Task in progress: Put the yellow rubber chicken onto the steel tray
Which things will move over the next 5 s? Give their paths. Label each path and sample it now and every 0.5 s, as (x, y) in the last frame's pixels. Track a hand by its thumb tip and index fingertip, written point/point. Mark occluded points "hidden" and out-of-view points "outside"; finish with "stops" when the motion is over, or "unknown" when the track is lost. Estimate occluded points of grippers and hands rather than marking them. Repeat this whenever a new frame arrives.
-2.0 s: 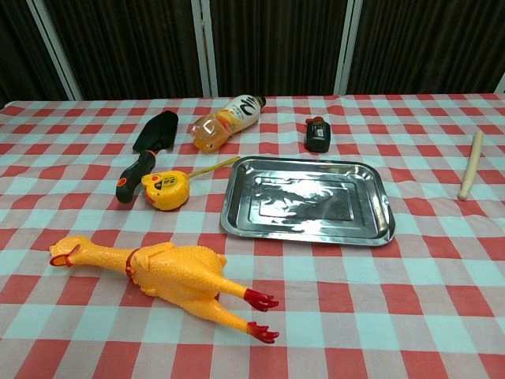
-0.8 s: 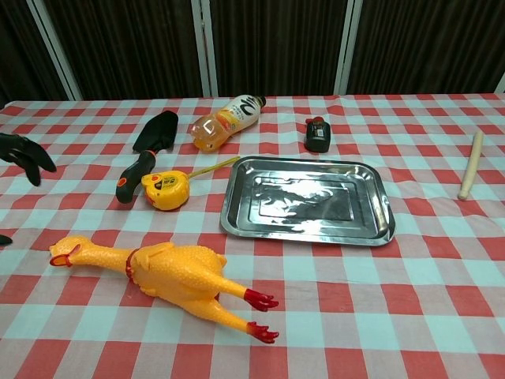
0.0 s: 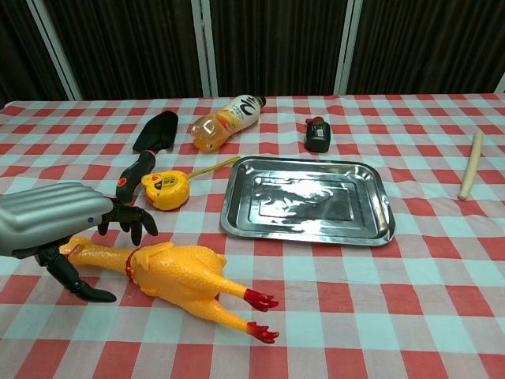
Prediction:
yellow rubber chicken: (168, 278) (168, 278) (170, 275) (172, 223) (209, 148) (258, 124) (282, 111) (292, 100) (313, 97) (342, 95) (346, 102)
left robot hand: (115, 298)/(155, 235) (136, 302)/(170, 244) (151, 282)/(168, 246) (148, 225)/(167, 189) (183, 147)/(200, 110) (235, 123)/(251, 83) (258, 113)/(273, 68) (267, 101)/(280, 58) (290, 99)/(301, 58) (317, 96)/(328, 51) (323, 103)/(335, 58)
right robot hand: outside outside outside outside outside (503, 93)/(468, 14) (474, 129)/(429, 40) (442, 143)/(404, 60) (423, 125)/(383, 47) (395, 130)/(367, 54) (383, 148)/(364, 78)

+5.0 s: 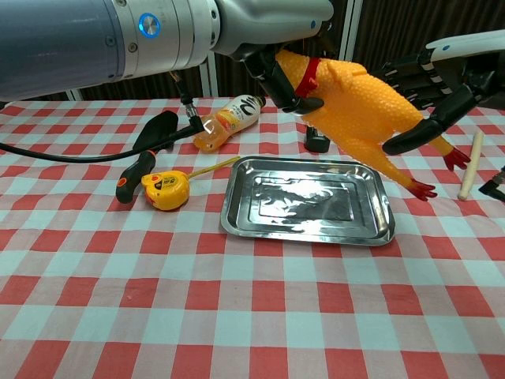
yellow rubber chicken: (346, 102) (344, 106) (342, 112) (344, 112) (342, 106) (352, 110) (365, 116) (364, 111) (365, 111) (351, 114) (316, 134)
left robot hand: (323, 103)/(335, 58) (322, 108)/(335, 64) (320, 117)/(333, 72) (323, 119)/(336, 73) (320, 108)/(334, 64) (331, 111)/(344, 68) (345, 118)/(358, 74) (343, 114)/(357, 69) (345, 114)/(357, 68) (331, 116)/(344, 71) (298, 135)/(304, 97)
right robot hand: (383, 148)/(364, 78) (374, 149)/(366, 89) (372, 147)/(369, 97) (375, 146)/(374, 95) (402, 149)/(377, 87) (402, 147)/(383, 91) (394, 142)/(380, 92) (387, 134)/(379, 88) (392, 136)/(382, 88) (430, 159)/(392, 88) (474, 126)/(434, 72)

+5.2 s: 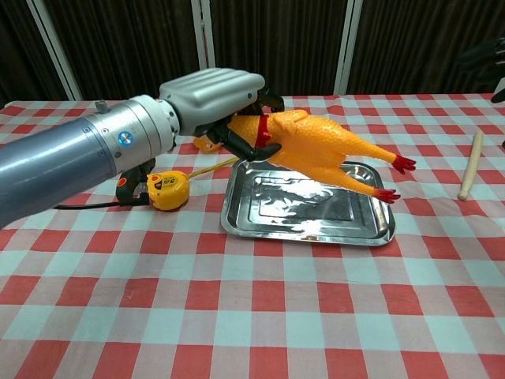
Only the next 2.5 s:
yellow rubber chicken: (298, 145) (336, 163) (332, 174) (325, 182) (322, 182) (320, 188)
left robot hand: (281, 146)/(282, 111) (320, 168)/(314, 138) (319, 181)/(313, 151) (314, 189)/(314, 146) (257, 160)/(264, 92) (174, 121)/(178, 48)
right robot hand: (492, 100)/(457, 62) (503, 97)/(472, 55) (503, 89)/(480, 45) (503, 80)/(487, 34) (503, 75)/(492, 28) outside

